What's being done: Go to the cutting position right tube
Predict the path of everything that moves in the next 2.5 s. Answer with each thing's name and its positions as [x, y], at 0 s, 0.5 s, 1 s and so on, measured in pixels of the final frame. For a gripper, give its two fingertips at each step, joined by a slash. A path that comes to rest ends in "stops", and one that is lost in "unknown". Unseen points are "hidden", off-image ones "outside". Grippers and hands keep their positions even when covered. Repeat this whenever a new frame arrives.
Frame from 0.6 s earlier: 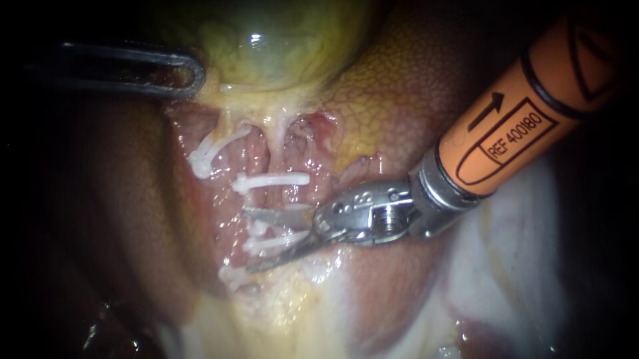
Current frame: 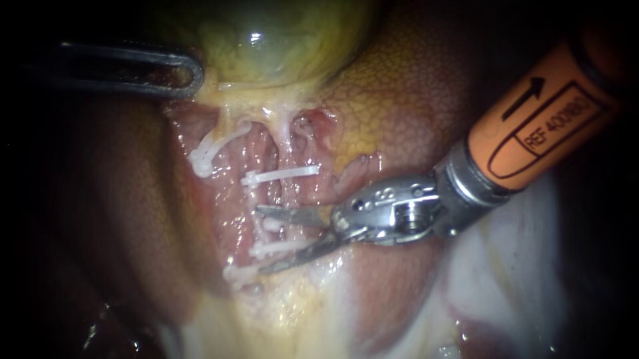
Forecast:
right gripper: [256, 207]/[259, 272] [295, 188]/[295, 250] [303, 177]/[297, 220] [280, 193]/[280, 230] [245, 195]/[258, 237] [217, 196]/[242, 242]

